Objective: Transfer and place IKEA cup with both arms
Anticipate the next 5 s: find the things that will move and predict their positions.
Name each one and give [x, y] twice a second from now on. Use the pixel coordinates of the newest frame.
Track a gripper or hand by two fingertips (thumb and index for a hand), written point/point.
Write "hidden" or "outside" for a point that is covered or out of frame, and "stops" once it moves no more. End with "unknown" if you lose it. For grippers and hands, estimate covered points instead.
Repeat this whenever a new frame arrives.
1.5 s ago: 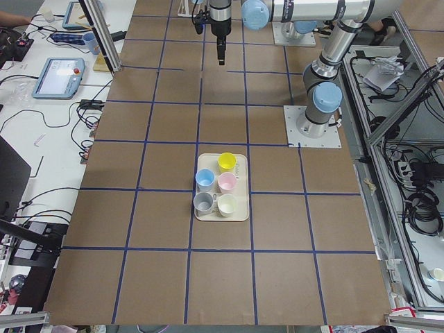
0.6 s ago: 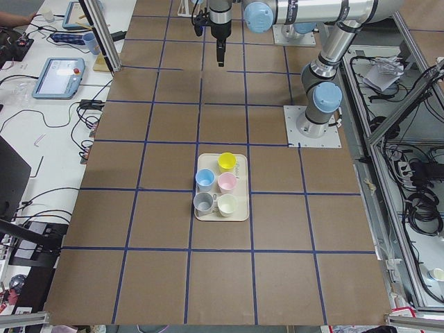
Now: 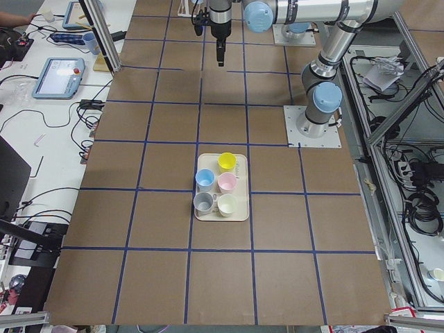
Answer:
robot's left gripper: [221, 67]/[222, 52] [221, 66]/[222, 51] [221, 64]/[222, 50] [221, 65]/[222, 50] [220, 64]/[221, 50] [217, 65]/[218, 50] [216, 64]/[216, 49] [215, 64]/[215, 48] [213, 61]/[213, 45] [212, 55]/[211, 38] [212, 50]/[211, 31]

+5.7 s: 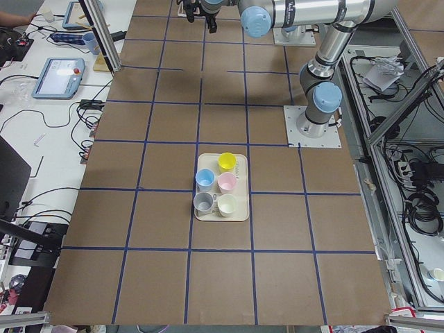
robot's left gripper: [209, 28]/[205, 5] [208, 2]/outside outside outside outside outside outside outside outside outside outside

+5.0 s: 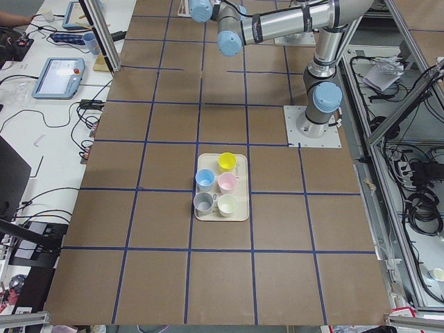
light blue cup: hidden hidden hidden [182, 23] [191, 52] [199, 81] [204, 114] [201, 132] [198, 148] [200, 157] [203, 158]
human hand: [36, 17]/[40, 14] [36, 17]/[40, 14] [36, 17]/[40, 14] [36, 17]/[40, 14] [36, 17]/[40, 14] [36, 17]/[40, 14] [35, 15]/[39, 13] [37, 11]/[41, 7] [40, 6]/[43, 1] [54, 12]/[59, 8] [49, 13]/[54, 8]
robot's left gripper: outside outside outside [174, 11]/[174, 10] [184, 43]/[184, 43] [199, 79]/[199, 78] [207, 112]/[207, 112] [206, 137]/[206, 136] [202, 147]/[202, 147] [204, 155]/[204, 154] [205, 157]/[205, 156]

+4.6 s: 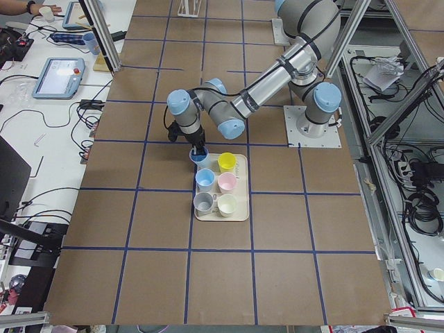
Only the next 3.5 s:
human hand: [55, 12]/[61, 9] [48, 14]/[54, 8] [42, 14]/[46, 8] [40, 12]/[45, 7] [39, 10]/[44, 6] [38, 8]/[43, 5] [41, 13]/[46, 7] [45, 17]/[49, 10]
robot's left gripper: [204, 155]/[204, 154] [205, 157]/[205, 156] [207, 164]/[208, 155] [207, 164]/[210, 147] [205, 151]/[208, 133] [196, 108]/[199, 92] [204, 65]/[206, 51] [215, 54]/[218, 41]

